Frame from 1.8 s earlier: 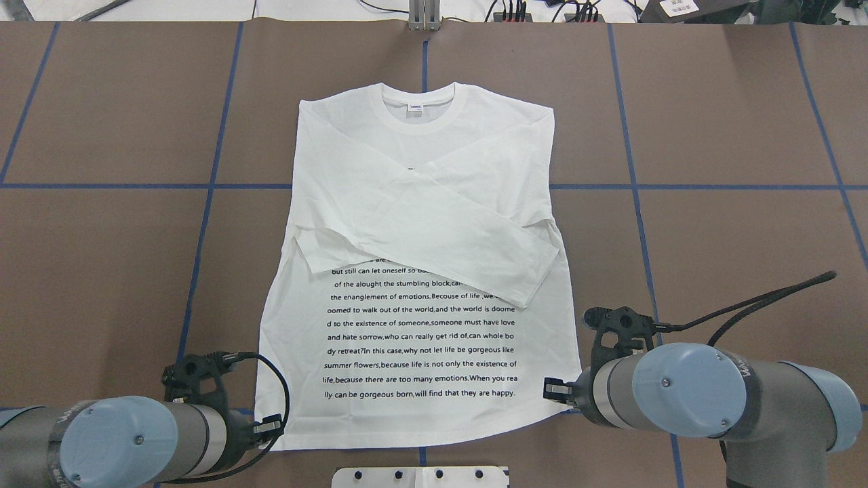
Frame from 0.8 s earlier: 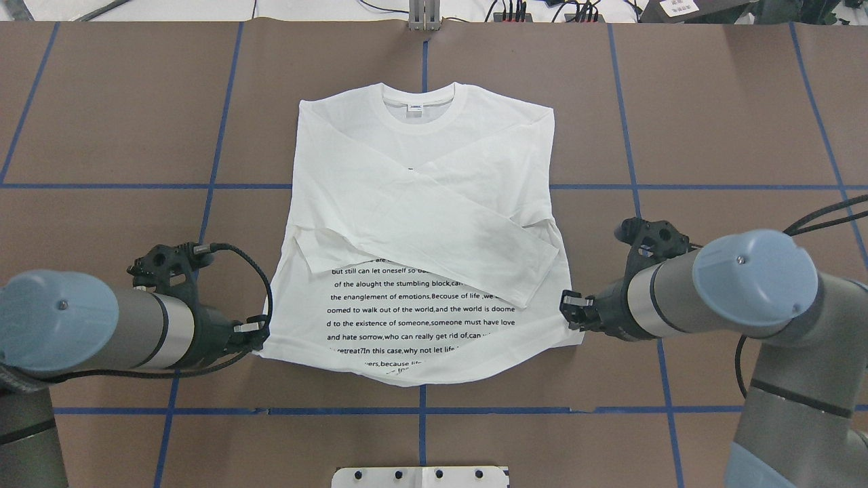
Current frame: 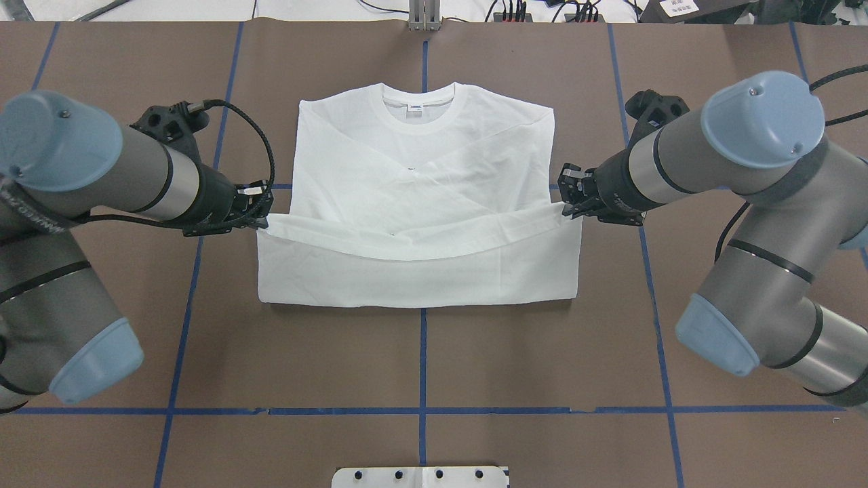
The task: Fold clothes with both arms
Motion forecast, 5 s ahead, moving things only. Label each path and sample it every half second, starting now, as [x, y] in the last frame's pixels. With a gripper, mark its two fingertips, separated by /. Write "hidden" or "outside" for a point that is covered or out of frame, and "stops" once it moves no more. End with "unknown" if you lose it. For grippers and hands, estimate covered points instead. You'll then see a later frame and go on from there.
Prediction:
white long-sleeve shirt: [422, 201] [422, 192] [421, 187] [421, 183] [421, 178] [420, 177] stops
robot's left gripper: [263, 223]/[264, 222] [272, 172]/[274, 171] [273, 134]/[274, 134] [282, 122]/[283, 122] [272, 117]/[273, 117] [277, 116]/[278, 115] [280, 114]/[281, 114] [287, 108]/[288, 108] [282, 100]/[283, 100] [286, 103]/[287, 102] [288, 103]/[290, 102]
robot's right gripper: [566, 211]/[568, 212] [565, 165]/[568, 167] [570, 126]/[573, 127] [562, 109]/[565, 110] [560, 109]/[562, 110] [563, 113]/[565, 114] [556, 109]/[558, 111] stops

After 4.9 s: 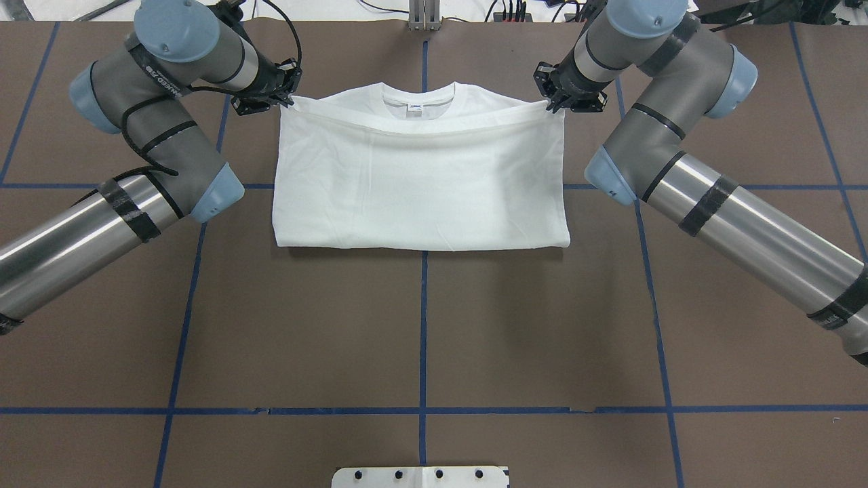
white long-sleeve shirt: [420, 171] [420, 171] [420, 171] [420, 171] [420, 171] [420, 171] [420, 171] [468, 216] [522, 266] [537, 304] [550, 341]
robot's left gripper: [288, 103]/[289, 102] [283, 102]/[295, 94] [264, 106]/[303, 80] [261, 104]/[301, 78] [261, 104]/[301, 77] [261, 104]/[300, 77] [260, 103]/[300, 76] [257, 103]/[297, 76] [247, 106]/[287, 79] [246, 107]/[286, 79] [269, 133]/[311, 108]
robot's right gripper: [550, 108]/[552, 109] [543, 103]/[562, 113] [530, 114]/[573, 133] [545, 185]/[591, 201] [539, 230]/[586, 243] [541, 237]/[577, 246] [556, 242]/[556, 242] [592, 266]/[592, 266] [639, 378]/[640, 378] outside outside

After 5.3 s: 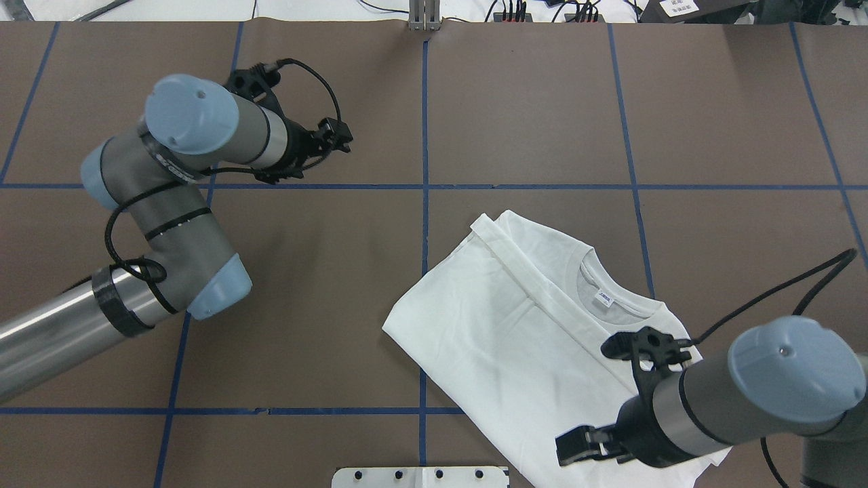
white long-sleeve shirt: [557, 362] [557, 362] [557, 362] [557, 362] [557, 362] [557, 362] [517, 326] [477, 290] [447, 255] [441, 235] [438, 228]
robot's left gripper: [302, 172]/[345, 149] [361, 279]/[406, 256] [385, 340]/[426, 317] [386, 347]/[422, 327] [386, 336]/[416, 319] [397, 323]/[405, 319] [387, 291]/[388, 290] [338, 210]/[340, 209] [331, 137]/[332, 136] [369, 100]/[370, 99] [351, 83]/[361, 79]
robot's right gripper: [566, 466]/[614, 464] [559, 338]/[616, 347] [565, 306]/[621, 318] [565, 302]/[621, 314] [565, 301]/[621, 314] [566, 300]/[621, 312] [567, 296]/[622, 309] [565, 287]/[620, 300] [560, 279]/[615, 292] [560, 276]/[615, 289] [557, 270]/[611, 283]

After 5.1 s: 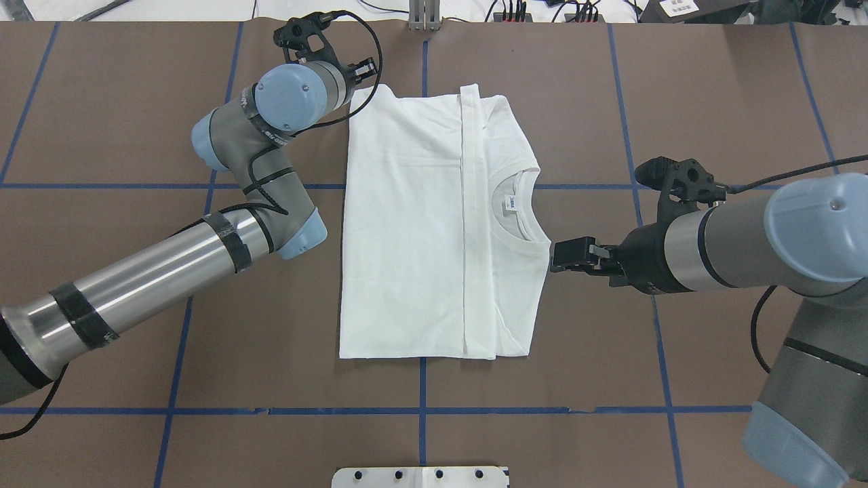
robot's left gripper: [342, 80]/[363, 71] [310, 83]/[350, 64] [260, 118]/[303, 104] [218, 158]/[261, 145] [216, 164]/[259, 151] [217, 165]/[261, 152] [218, 167]/[261, 154] [218, 167]/[261, 154] [219, 167]/[262, 154] [223, 169]/[266, 156] [237, 173]/[280, 159]
robot's right gripper: [553, 265]/[607, 278] [535, 257]/[589, 269] [488, 273]/[545, 277] [464, 307]/[516, 292] [441, 328]/[491, 310] [450, 341]/[498, 322] [457, 340]/[505, 322] [464, 342]/[511, 323] [463, 344]/[511, 325] [475, 335]/[523, 317] [495, 330]/[545, 311]

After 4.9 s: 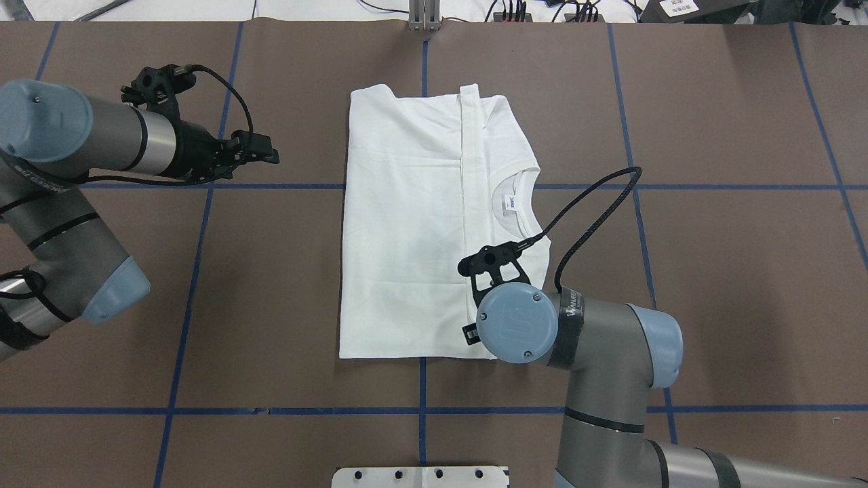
robot's left gripper: [234, 172]/[277, 158] [246, 172]/[289, 159] stops
robot's right gripper: [486, 329]/[536, 311] [509, 332]/[558, 313] [500, 334]/[549, 315] [488, 333]/[537, 314] [478, 331]/[527, 312] [477, 332]/[525, 314] [472, 337]/[520, 318] [466, 339]/[513, 320] [468, 338]/[515, 319] [470, 333]/[518, 315] [473, 333]/[520, 314]

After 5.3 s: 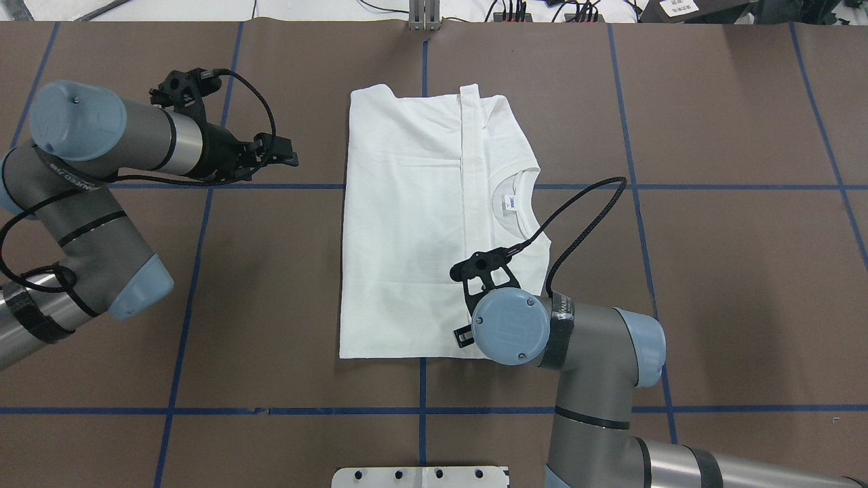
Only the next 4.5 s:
robot's left gripper: [253, 174]/[295, 161] [257, 178]/[300, 165] [275, 188]/[317, 173] [277, 189]/[320, 175] [275, 191]/[318, 177] [276, 191]/[318, 177] [276, 191]/[318, 177] [277, 190]/[319, 176] stops
robot's right gripper: [476, 331]/[523, 312] [498, 319]/[546, 301] [545, 323]/[595, 305] [536, 309]/[585, 290] [481, 274]/[530, 256] [469, 270]/[516, 252] [476, 273]/[522, 256] [477, 279]/[523, 261] [503, 278]/[550, 260] [559, 276]/[608, 259]

